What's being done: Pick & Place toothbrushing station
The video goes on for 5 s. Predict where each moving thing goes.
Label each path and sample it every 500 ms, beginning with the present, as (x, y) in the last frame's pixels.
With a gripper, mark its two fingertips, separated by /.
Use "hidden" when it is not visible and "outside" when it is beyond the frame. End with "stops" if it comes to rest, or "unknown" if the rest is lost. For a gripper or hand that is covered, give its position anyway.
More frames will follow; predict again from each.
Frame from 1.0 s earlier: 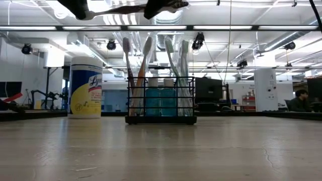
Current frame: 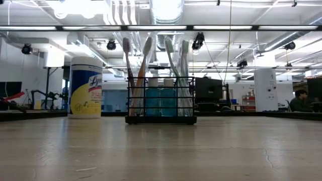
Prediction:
dark purple wrapped toothbrush: hidden hidden hidden hidden hidden hidden hidden (92, 4) (84, 12) (83, 17) (104, 26)
robot's left gripper: outside outside outside outside outside outside outside outside outside (81, 22)/(81, 22) (102, 16)/(102, 15)
robot's right gripper: outside outside outside outside outside outside outside (248, 2)/(246, 3) (254, 10)/(253, 11) stops

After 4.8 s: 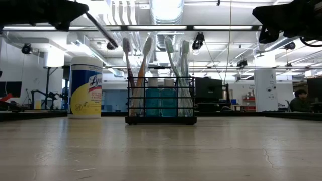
dark purple wrapped toothbrush: (90, 17) (125, 41) (137, 57) (138, 81) stops
robot's left gripper: (89, 14)/(89, 13) (120, 28)/(120, 28) (137, 41)/(136, 41) (142, 68)/(142, 68) (142, 71)/(141, 71) (133, 51)/(130, 50) (98, 25)/(98, 25) (84, 36)/(83, 36) (76, 45)/(76, 45) (75, 45)/(75, 45) (76, 47)/(76, 47)
robot's right gripper: (254, 10)/(253, 11) (254, 10)/(253, 11) (254, 13)/(253, 14) (254, 14)/(253, 15) (254, 15)/(253, 16) (254, 16)/(252, 17) (252, 18)/(251, 19) (237, 35)/(237, 35) (239, 32)/(239, 32) (238, 37)/(238, 37) (246, 40)/(246, 40)

